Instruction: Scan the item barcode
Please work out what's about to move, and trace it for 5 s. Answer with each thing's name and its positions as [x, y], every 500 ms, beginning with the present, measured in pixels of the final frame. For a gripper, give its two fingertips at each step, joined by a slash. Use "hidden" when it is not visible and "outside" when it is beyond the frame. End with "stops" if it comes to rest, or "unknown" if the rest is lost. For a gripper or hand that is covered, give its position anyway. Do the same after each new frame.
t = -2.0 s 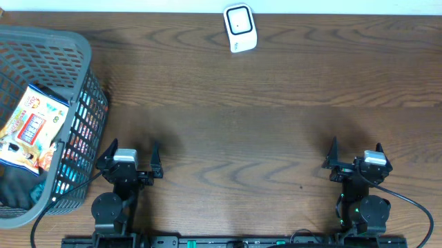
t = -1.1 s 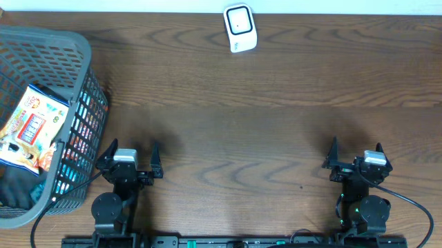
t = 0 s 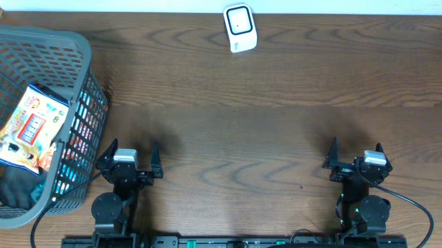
robot's left gripper: [118, 139]/[155, 141] [118, 139]/[155, 141] [125, 136]/[162, 142] [122, 108]/[162, 121] [137, 59]/[174, 75] [84, 44]/[117, 38] [19, 82]/[35, 48] [18, 127]/[28, 88] [37, 144]/[45, 106] [56, 159]/[60, 125] [63, 171]/[71, 141]

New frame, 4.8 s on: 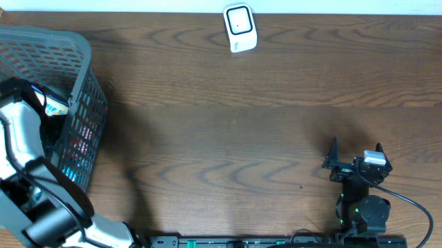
teal mouthwash bottle: [55, 182] hidden hidden [40, 172] [45, 173] hidden hidden hidden hidden hidden [24, 95]
robot's left gripper: [60, 165]/[66, 134] [63, 173]/[71, 144] [66, 176]/[73, 148] [55, 168]/[70, 140] [59, 171]/[72, 141] [59, 186]/[61, 156] [61, 192]/[58, 162] [59, 188]/[57, 166] [36, 169]/[34, 144] outside [13, 116]/[5, 87]

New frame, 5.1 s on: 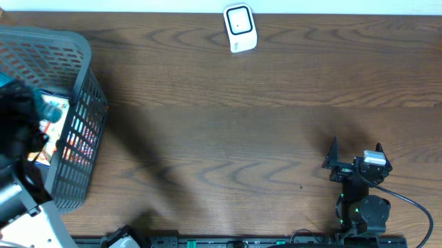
teal mouthwash bottle: [24, 95] [113, 66] [208, 90] [235, 117] [235, 125] [235, 130] stops
robot's left gripper: [28, 107]/[22, 79] [119, 75]/[127, 52] [207, 104]/[227, 92] [226, 125]/[247, 118] [227, 125]/[251, 120] [219, 120]/[248, 118] [64, 67]/[102, 38] [12, 154]/[21, 114] [26, 158]/[37, 125] [33, 172]/[42, 141] [42, 148]/[42, 146]

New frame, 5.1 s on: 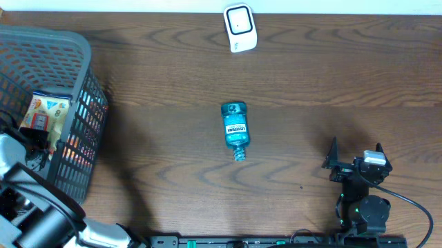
yellow snack bag with blue edges: [39, 127] [6, 95] [82, 47] [217, 69] [278, 94] [287, 106] [276, 113] stops
robot's left gripper: [42, 147]/[43, 145] outside [73, 73]/[73, 73] [196, 79]/[197, 79] [255, 94]/[256, 94] [273, 112]/[274, 112] [263, 127]/[264, 126] [263, 130]/[273, 122] [247, 84]/[282, 77] [65, 64]/[104, 41] [23, 143]/[30, 104]

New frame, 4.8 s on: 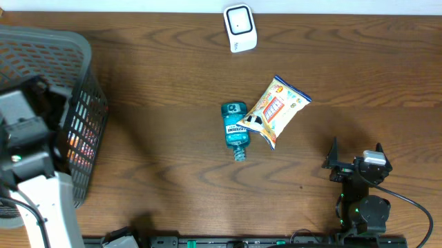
small orange packet: [70, 146] [70, 146] [70, 146] [70, 146] [69, 147] [68, 147] hidden hidden [162, 101] [182, 114] [207, 131]
robot's left gripper: [20, 132]/[37, 93] [45, 149]/[52, 114] [64, 158]/[73, 127] [58, 159]/[68, 129] [56, 157]/[66, 127] [61, 157]/[70, 135] [42, 146]/[52, 128] [27, 117]/[31, 94] [140, 103]/[152, 89] [191, 121]/[208, 112] [188, 125]/[218, 117]

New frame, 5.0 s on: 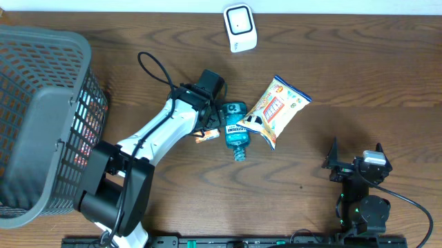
robot's left gripper: [188, 125]/[218, 117] [202, 112]/[207, 111] [201, 119]/[205, 117] [202, 125]/[206, 124] [204, 124]/[208, 123] [138, 57]/[177, 44] [11, 117]/[13, 73] [53, 127]/[21, 103] [82, 133]/[57, 116] [91, 142]/[77, 129] [81, 142]/[80, 141]

